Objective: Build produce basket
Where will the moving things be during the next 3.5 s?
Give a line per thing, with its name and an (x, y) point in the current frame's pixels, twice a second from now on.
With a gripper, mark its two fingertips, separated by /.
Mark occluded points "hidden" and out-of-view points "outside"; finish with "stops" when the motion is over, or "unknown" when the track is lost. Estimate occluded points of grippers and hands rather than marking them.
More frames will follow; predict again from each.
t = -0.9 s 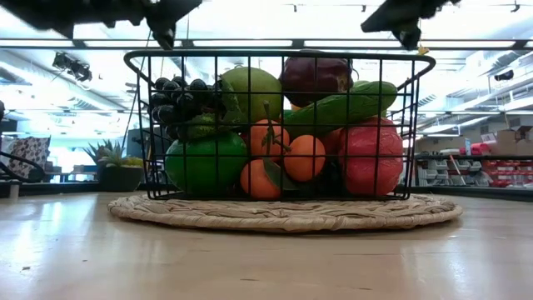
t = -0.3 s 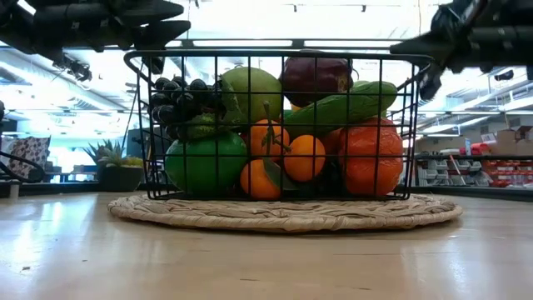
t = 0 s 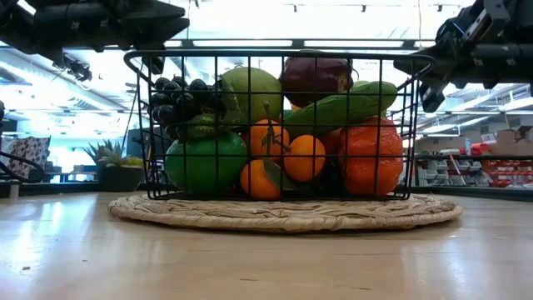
robot's left gripper: (190, 23)/(185, 13) (189, 29)/(185, 23) (183, 33)/(182, 31) (176, 33)/(175, 33) (141, 25)/(141, 25) (138, 57)/(138, 57) (138, 63)/(137, 62) (140, 73)/(139, 72)
robot's right gripper: (394, 62)/(393, 63) (393, 64)/(393, 64) (394, 63)/(394, 63) (396, 66)/(396, 66) (396, 66)/(395, 66) (395, 70)/(395, 70) (400, 49)/(400, 49) (414, 83)/(414, 83)

